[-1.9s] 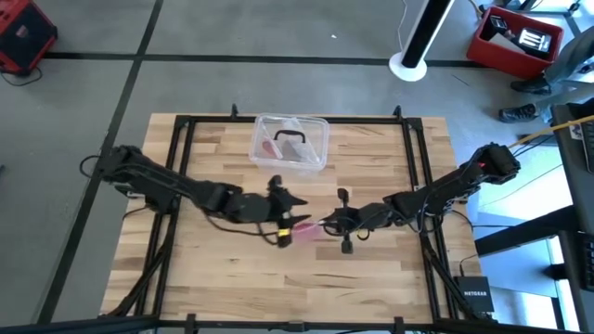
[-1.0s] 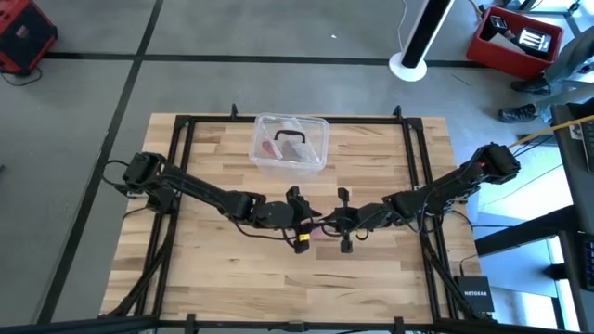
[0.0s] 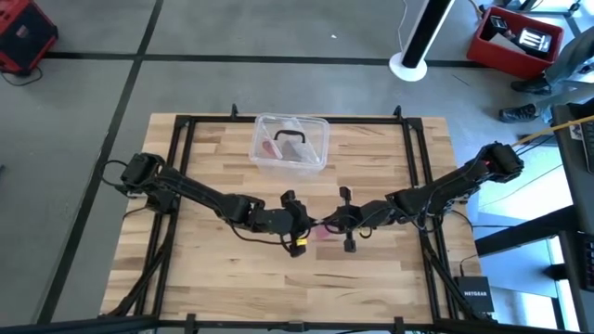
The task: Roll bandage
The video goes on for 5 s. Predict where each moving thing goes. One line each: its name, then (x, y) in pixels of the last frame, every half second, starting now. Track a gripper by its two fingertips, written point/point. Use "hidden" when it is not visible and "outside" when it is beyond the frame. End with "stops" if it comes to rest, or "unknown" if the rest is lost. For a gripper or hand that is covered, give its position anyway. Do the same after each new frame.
clear zip bag with pink bandage: (315, 229) (316, 230) (318, 229) (320, 228) (319, 224) (316, 211) stops
robot's left gripper: (314, 226)/(314, 227) (305, 233)/(305, 235) (290, 238)/(290, 239) (282, 222)/(283, 230) (259, 176)/(262, 184) (256, 174)/(260, 183) (249, 157)/(254, 167) (242, 139)/(247, 147) (237, 121)/(242, 128) (241, 127)/(246, 133) (246, 132)/(250, 137)
robot's right gripper: (320, 223)/(320, 223) (320, 223)/(320, 223) (328, 217)/(328, 217) (331, 217)/(331, 217) (328, 214)/(329, 209) (337, 202)/(340, 188) (332, 174)/(337, 162) (331, 145)/(337, 137) (332, 136)/(340, 129) (329, 142)/(335, 138) (326, 142)/(333, 139)

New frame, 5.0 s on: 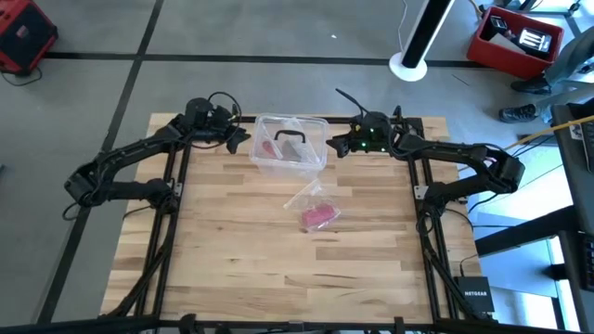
clear plastic box: (290, 147) (290, 148) (286, 149) (288, 150) (289, 150) (290, 150) (290, 151) (293, 153) stops
clear lid with black handle: (290, 141) (291, 142) (286, 143) (288, 144) (289, 145) (290, 145) (290, 145) (293, 148) (297, 153) (297, 153) (293, 150)
robot's left gripper: (246, 132)/(250, 137) (250, 137)/(253, 142) (249, 136)/(253, 142) (247, 138)/(251, 143) (252, 144)/(255, 149) stops
robot's right gripper: (326, 142)/(333, 139) (320, 146)/(326, 143) (319, 144)/(324, 141) (322, 149)/(328, 146) (322, 149)/(328, 147) (324, 148)/(329, 145) (325, 152)/(331, 149) (325, 153)/(331, 151) (330, 161)/(336, 160) (335, 161)/(341, 160) (330, 157)/(334, 156)

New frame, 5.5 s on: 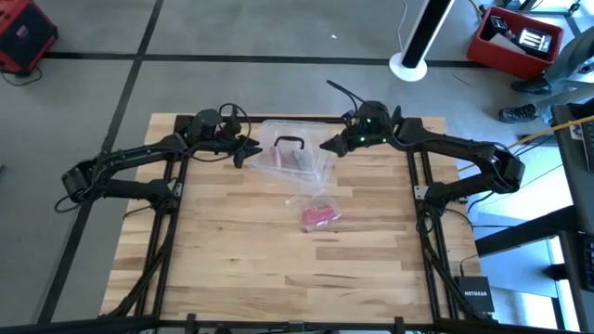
clear zip bag with pink bandage: (316, 208) (317, 195) (317, 186) (317, 187) (317, 188) (317, 189) (317, 189) (317, 193) (316, 201) (315, 209) (315, 212)
clear plastic box: (292, 153) (307, 146) (336, 138) stops
clear lid with black handle: (289, 147) (285, 141) (307, 125) (281, 136) (255, 147) (241, 157) (236, 167) (233, 173) stops
robot's left gripper: (259, 145)/(262, 151) (259, 145)/(262, 151) (260, 143)/(263, 149) (250, 135)/(253, 143) (240, 135)/(242, 143) (240, 136)/(242, 144) (248, 153)/(250, 161) (264, 175)/(267, 182) (285, 195)/(289, 200) (288, 210)/(290, 216) (295, 205)/(297, 212)
robot's right gripper: (320, 146)/(325, 143) (316, 138)/(317, 137) (316, 139)/(316, 139) (302, 160)/(302, 160) (270, 179)/(270, 179) (263, 188)/(264, 179) (303, 204)/(303, 189) (313, 213)/(315, 199) (314, 238)/(312, 223) stops

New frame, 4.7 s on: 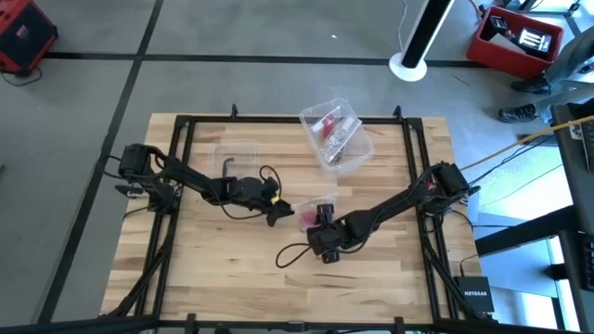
clear zip bag with pink bandage: (315, 212) (316, 211) (315, 198) (328, 173) (349, 146) (348, 150) (347, 152) stops
robot's left gripper: (291, 208)/(293, 214) (296, 198)/(299, 205) (305, 204)/(305, 204) (311, 155)/(311, 156) (339, 141)/(339, 141) (338, 133)/(338, 133) (340, 155)/(340, 155) (335, 155)/(336, 158) (340, 140)/(343, 148) (339, 142)/(341, 148) (281, 137)/(283, 143)
robot's right gripper: (316, 239)/(315, 224) (315, 239)/(314, 224) (319, 234)/(318, 219) (353, 191)/(358, 173) (375, 169)/(382, 153) (371, 180)/(378, 165) (369, 180)/(376, 165) (369, 180)/(376, 165) (368, 177)/(376, 162) (365, 178)/(373, 162) (332, 181)/(339, 167)

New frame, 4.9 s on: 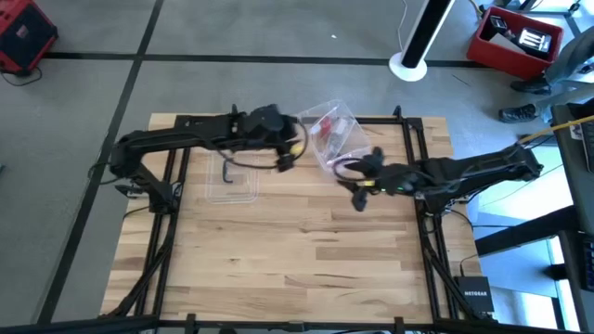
clear lid with black handle: (233, 173) (233, 173) (233, 173) (233, 174) (233, 185) (232, 196) (235, 197) (243, 195) (251, 185) (266, 158) (275, 143)
robot's left gripper: (300, 133)/(302, 140) (245, 148)/(248, 153) (228, 167)/(230, 171) (231, 171)/(234, 176) (239, 209)/(241, 214) (242, 226)/(242, 231) (243, 229)/(243, 234) (241, 230)/(241, 230) (246, 211)/(246, 211) (256, 194)/(256, 194) (264, 183)/(264, 183)
robot's right gripper: (339, 181)/(346, 167) (315, 162)/(323, 151) (316, 173)/(319, 160) (335, 170)/(339, 157) (308, 210)/(307, 195) (305, 238)/(304, 223) (299, 238)/(299, 223) (297, 237)/(298, 223) (294, 225)/(297, 209) (283, 204)/(289, 188) (279, 174)/(287, 159)

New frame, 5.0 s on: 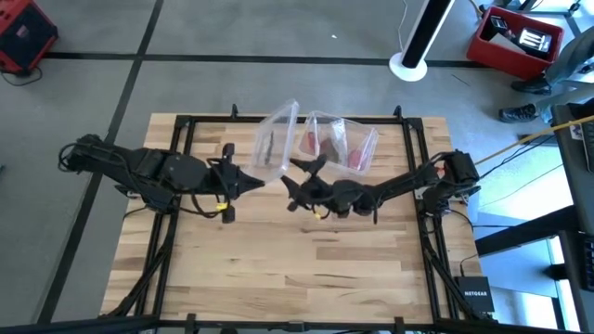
clear lid with black handle: (275, 143) (278, 138) (276, 137) (269, 137) (260, 137) (261, 138) (263, 142) (265, 146) (275, 144) (297, 136) (319, 127)
robot's left gripper: (264, 183)/(264, 183) (266, 181)/(266, 181) (268, 182)/(268, 182) (268, 183)/(268, 183) (267, 184)/(267, 184) (267, 183)/(267, 183) (263, 189)/(263, 189) (262, 188)/(262, 188) (247, 173)/(247, 182) (224, 164)/(226, 174) (229, 172)/(230, 181)
robot's right gripper: (279, 174)/(287, 159) (269, 161)/(277, 145) (264, 146)/(276, 132) (270, 141)/(273, 138) (265, 149)/(268, 145) (262, 148)/(267, 140) (260, 151)/(264, 143) (262, 153)/(263, 151) (272, 145)/(273, 143) (303, 110)/(303, 107) (346, 117)/(347, 115)

